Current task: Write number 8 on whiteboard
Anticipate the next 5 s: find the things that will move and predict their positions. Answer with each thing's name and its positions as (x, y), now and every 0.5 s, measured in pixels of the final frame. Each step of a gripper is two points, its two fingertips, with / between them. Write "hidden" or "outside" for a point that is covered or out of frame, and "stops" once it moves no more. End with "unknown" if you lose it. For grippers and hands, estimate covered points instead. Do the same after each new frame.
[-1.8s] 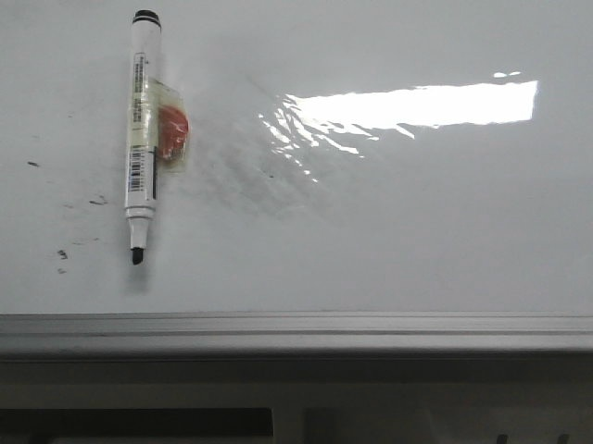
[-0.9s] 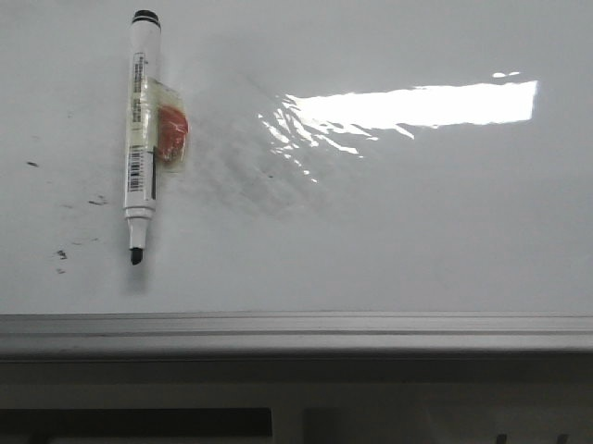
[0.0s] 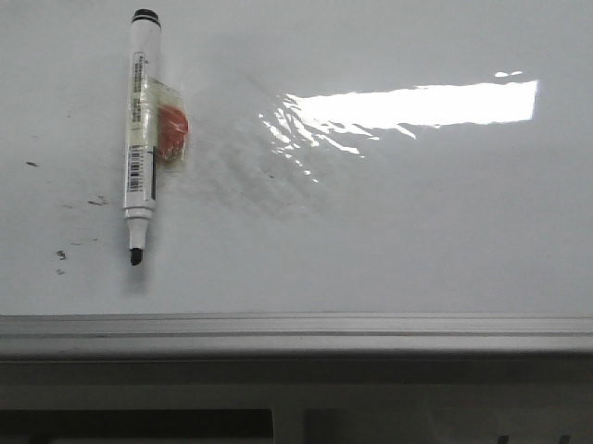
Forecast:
white marker with taped red magnet: (145, 136) (145, 136) (145, 136) (145, 136) (145, 136) (147, 136) (164, 133) (205, 121) (216, 132) (223, 137) (237, 111)
left gripper: outside outside outside outside (36, 164)/(32, 166) (170, 189)/(153, 182) (156, 207)/(141, 188) (176, 213)/(158, 182) (187, 222)/(168, 181) (164, 193)/(141, 146) (128, 152)/(98, 100)
right gripper: outside outside outside outside outside outside outside (526, 108)/(549, 110) (328, 102)/(350, 103) (246, 99)/(269, 100) (244, 98)/(267, 100)

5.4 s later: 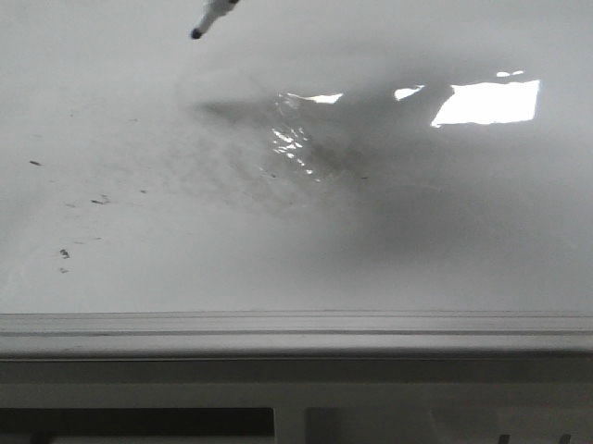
white marker with taped red magnet: (275, 0) (355, 0) (346, 0) (292, 22) (236, 59) (192, 81) (180, 82) (119, 110) (76, 141) (80, 155) (80, 155)
left gripper: outside outside outside outside (144, 117)/(107, 71) (171, 156)/(146, 113) (174, 164)/(150, 129) (127, 175)/(96, 168) (96, 175)/(53, 195) (103, 162)/(47, 191) outside
right gripper: outside outside outside outside (241, 15)/(291, 16) (205, 34)/(261, 36) (180, 27)/(248, 35) (168, 31)/(258, 43) (161, 35)/(266, 51) (160, 34)/(266, 50) outside

